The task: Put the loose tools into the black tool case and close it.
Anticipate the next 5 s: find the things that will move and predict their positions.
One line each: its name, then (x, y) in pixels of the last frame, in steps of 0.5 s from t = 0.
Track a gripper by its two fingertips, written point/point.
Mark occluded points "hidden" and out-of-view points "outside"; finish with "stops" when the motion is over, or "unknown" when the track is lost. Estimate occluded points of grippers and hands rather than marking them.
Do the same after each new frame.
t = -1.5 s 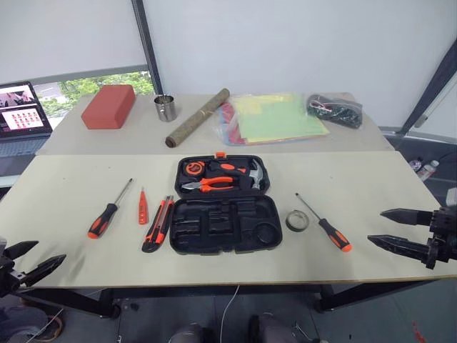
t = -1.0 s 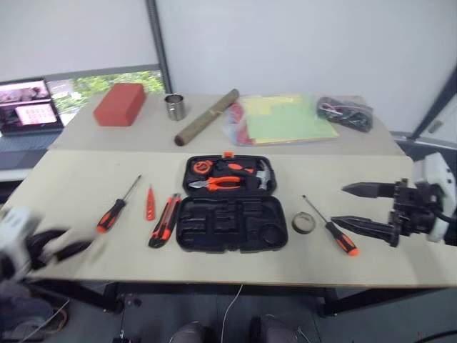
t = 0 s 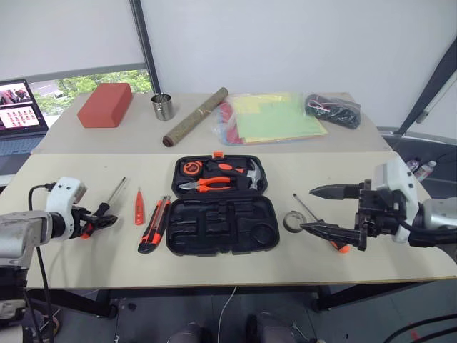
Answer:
black and orange screwdriver: (102, 211) (149, 206) (197, 201) (225, 198) (224, 199) (224, 200) stops
black and orange screwdriver: (322, 226) (323, 226) (325, 225) (327, 226) (328, 226) (329, 226) (328, 226) (327, 225) (328, 226) (263, 185) (246, 205)
orange voltage tester pen: (139, 207) (141, 206) (144, 204) (147, 203) (149, 201) (150, 200) (149, 201) stops
orange and black utility knife: (155, 224) (157, 223) (158, 222) stops
left gripper: (94, 214)/(117, 218) (143, 208)/(157, 213) (192, 202)/(196, 208) (223, 197)/(221, 206) (223, 194)/(222, 205) (223, 188)/(225, 203) (227, 187)/(226, 208) (231, 186)/(227, 213) (227, 184)/(222, 214) (201, 193)/(196, 224) (200, 194)/(196, 225)
right gripper: (309, 192)/(299, 225) (305, 194)/(294, 228) (300, 195)/(289, 230) (299, 197)/(285, 231) (299, 194)/(284, 227) (304, 197)/(287, 227) (327, 212)/(305, 234) (349, 227)/(323, 241) (343, 237)/(329, 242) (278, 189)/(277, 198) (263, 201)/(263, 212)

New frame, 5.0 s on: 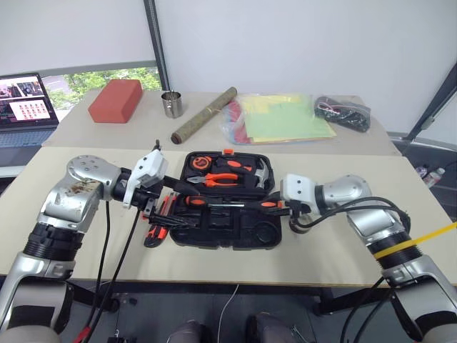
black and orange screwdriver: (246, 205) (241, 207) (236, 209) (231, 211) (236, 210) (236, 212) (239, 211) stops
orange voltage tester pen: (146, 202) (145, 203) (144, 203) (140, 205) (146, 202) (144, 204) (140, 199) (196, 200) (207, 215) stops
left gripper: (200, 194)/(196, 225) (198, 192)/(194, 223) (196, 191)/(192, 222) (183, 191)/(188, 220) (98, 226)/(121, 241) (141, 199)/(149, 200) (140, 197)/(146, 199) (189, 197)/(186, 205) (206, 209)/(203, 219) (204, 208)/(201, 222) (213, 201)/(211, 207)
right gripper: (263, 201)/(263, 212) (252, 202)/(252, 212) (242, 204)/(241, 212) (231, 198)/(232, 211) (251, 189)/(245, 226) (248, 191)/(240, 224) (256, 194)/(246, 228) (266, 217)/(258, 252) (271, 215)/(258, 247) stops

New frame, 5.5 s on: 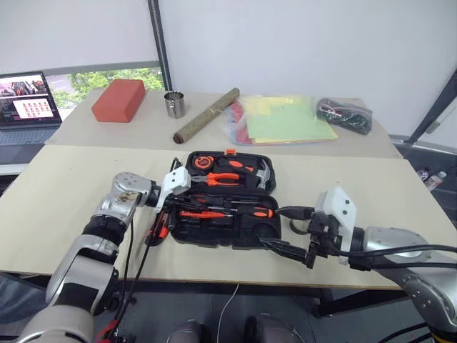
orange and black utility knife: (162, 219) (159, 222) (157, 222) (154, 223) (167, 217) (158, 212) (148, 191) (199, 218) (214, 230) stops
left gripper: (207, 204)/(204, 209) (205, 209)/(201, 212) (179, 207)/(179, 213) (146, 205)/(152, 215) (117, 224)/(138, 238) (141, 209)/(160, 219) (141, 191)/(152, 199) (190, 211)/(191, 228) (207, 220)/(203, 239) (208, 222)/(202, 240) (200, 225)/(196, 233)
right gripper: (275, 211)/(258, 239) (273, 208)/(256, 237) (266, 203)/(251, 233) (257, 200)/(245, 230) (243, 209)/(238, 242) (248, 209)/(241, 243) (256, 213)/(248, 246) (263, 218)/(253, 251) (268, 218)/(255, 249) stops

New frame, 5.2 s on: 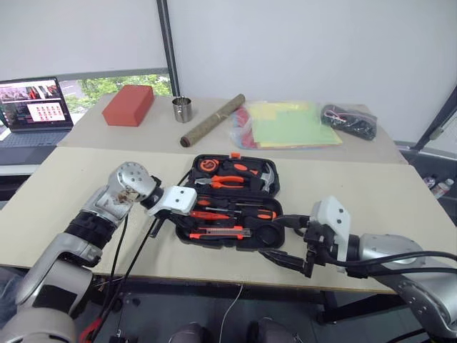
roll of tape: (305, 226) (304, 226) (303, 226) (302, 224) (300, 221) (291, 222) (268, 233) (267, 236) (267, 236) (268, 239) (269, 242)
left gripper: (197, 226)/(194, 230) (218, 228)/(214, 232) (225, 230)/(221, 233) (225, 219)/(220, 231) (226, 205)/(219, 229) (227, 195)/(217, 228) (223, 198)/(213, 229) (195, 204)/(191, 224) (167, 222)/(166, 226) (172, 226)/(171, 232) (176, 214)/(174, 219)
right gripper: (272, 220)/(258, 251) (272, 221)/(258, 252) (276, 221)/(262, 251) (283, 221)/(271, 243) (289, 220)/(281, 233) (286, 222)/(281, 228) (267, 229)/(262, 237) (279, 218)/(278, 224) (289, 218)/(290, 223) (284, 226)/(285, 232) (283, 215)/(284, 220)

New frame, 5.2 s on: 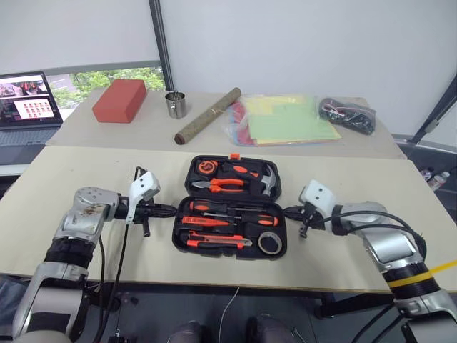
black tool case: (231, 207) (231, 226) (232, 229) (230, 230) (229, 230) (234, 214) (244, 195) (243, 197) (240, 203) (241, 207) (241, 208)
black and orange screwdriver: (226, 208) (226, 226) (227, 228) (225, 229) (223, 229) (229, 220) (236, 205) stops
black and orange screwdriver: (241, 218) (243, 237) (243, 240) (242, 241) (240, 241) (244, 229) (253, 214) (251, 215) stops
orange voltage tester pen: (208, 222) (206, 242) (206, 245) (205, 246) (203, 246) (209, 233) (219, 218) (217, 216) stops
orange and black utility knife: (215, 241) (214, 264) (214, 268) (213, 269) (212, 269) (217, 251) (228, 236) (223, 234) stops
roll of tape: (270, 244) (273, 266) (274, 270) (273, 272) (272, 271) (277, 251) (283, 236) (276, 241) (271, 247) stops
left gripper: (177, 209)/(176, 214) (174, 233)/(173, 237) (165, 202)/(171, 211) (189, 186)/(195, 191) (187, 186)/(192, 190) (187, 176)/(189, 180) (196, 159)/(195, 164) (194, 163)/(193, 168) (194, 166)/(194, 171) (200, 166)/(201, 170) (203, 168)/(205, 173)
right gripper: (283, 210)/(284, 215) (289, 242)/(290, 249) (303, 214)/(293, 224) (284, 198)/(279, 204) (280, 194)/(278, 199) (283, 182)/(284, 188) (294, 167)/(295, 172) (301, 178)/(300, 183) (301, 187)/(294, 191) (300, 183)/(286, 187) (297, 181)/(287, 186)

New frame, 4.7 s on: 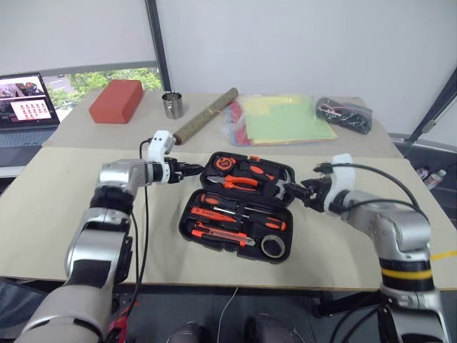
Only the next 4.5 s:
black tool case: (241, 208) (241, 208) (241, 203) (247, 186) (241, 204) (244, 210) (250, 216) (264, 218) stops
black and orange screwdriver: (235, 205) (235, 205) (235, 204) (240, 193) (235, 199) hidden hidden hidden hidden hidden
black and orange screwdriver: (251, 217) (250, 217) (250, 216) (254, 205) (249, 211) hidden hidden hidden hidden hidden
orange voltage tester pen: (215, 215) (215, 215) (214, 214) (220, 206) (216, 209) hidden hidden hidden hidden hidden
orange and black utility knife: (220, 234) (220, 234) (220, 234) (227, 226) (221, 228) hidden hidden hidden hidden hidden
roll of tape: (273, 247) (273, 246) (273, 245) (279, 233) (272, 237) hidden hidden hidden hidden hidden
left gripper: (202, 166)/(204, 170) (204, 169)/(205, 174) (203, 166)/(205, 171) (204, 155)/(203, 160) (193, 175)/(192, 179) (206, 172)/(205, 175) (215, 177)/(213, 181) (214, 208)/(211, 212) (242, 195)/(241, 198) (252, 213)/(250, 216)
right gripper: (300, 182)/(283, 186) (295, 180)/(290, 186) (296, 177)/(293, 182) (303, 162)/(302, 167) (303, 195)/(298, 199) (288, 229)/(285, 233) (283, 252)/(281, 256) (303, 235)/(302, 238) (289, 234)/(288, 238) (285, 254)/(283, 257)

